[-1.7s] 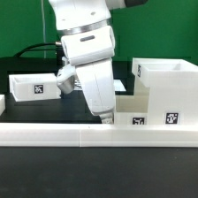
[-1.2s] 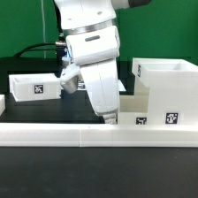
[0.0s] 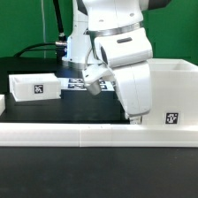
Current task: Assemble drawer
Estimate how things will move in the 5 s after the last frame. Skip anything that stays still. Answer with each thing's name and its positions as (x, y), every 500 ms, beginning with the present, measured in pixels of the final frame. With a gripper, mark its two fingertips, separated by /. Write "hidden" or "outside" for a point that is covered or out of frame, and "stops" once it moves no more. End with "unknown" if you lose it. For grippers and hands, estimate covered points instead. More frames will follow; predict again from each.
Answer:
gripper: (134, 125)/(126, 111) (107, 121)/(102, 107) (73, 90)/(77, 82) (61, 80)/(69, 74) (55, 82)/(70, 76) (37, 71)/(59, 67) (36, 71)/(60, 67) (35, 77)/(58, 74) (35, 79)/(58, 76) (40, 86)/(64, 83) (44, 89)/(58, 87)

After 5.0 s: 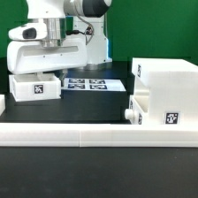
white drawer with high knob: (35, 87) (47, 86) (58, 85) (67, 84) (67, 87) (72, 86) (80, 87) (89, 89) (96, 90) (102, 90) (109, 91)
gripper: (44, 89)/(58, 87) (51, 88)/(53, 88) (72, 85)/(74, 85) (79, 81)/(80, 81) (71, 84)/(72, 83) (67, 82)/(67, 82) (70, 83)/(70, 82) (82, 85)/(82, 85) (86, 86)/(86, 85) (88, 87)/(88, 86) (95, 88)/(94, 87)

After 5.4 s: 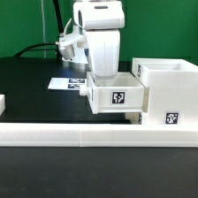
white drawer with high knob: (114, 93) (117, 93) (120, 93) (126, 93) (128, 93) stops
gripper: (98, 89)/(98, 88) (100, 89)/(100, 88) (104, 89)/(103, 89) (110, 89)/(109, 89) (112, 90)/(112, 90) (112, 88)/(109, 83) (104, 59)/(98, 51) (67, 68)/(64, 60) (59, 82)/(57, 72) (57, 90)/(53, 79) (79, 98)/(73, 86)

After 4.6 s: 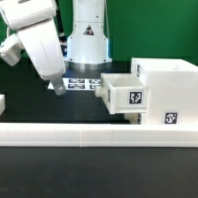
white drawer with high knob: (129, 93) (129, 93) (129, 93) (130, 93) (134, 93) (136, 93) (136, 93) (139, 93) (148, 93) (152, 93) (155, 92)
gripper: (61, 91)/(56, 80) (78, 98)/(72, 86) (81, 99)/(74, 87) (96, 102)/(88, 91) (108, 103)/(100, 92) (112, 104)/(104, 92) (111, 104)/(103, 92) (111, 106)/(104, 95) (124, 106)/(116, 95) (121, 107)/(113, 95) (129, 105)/(121, 94)

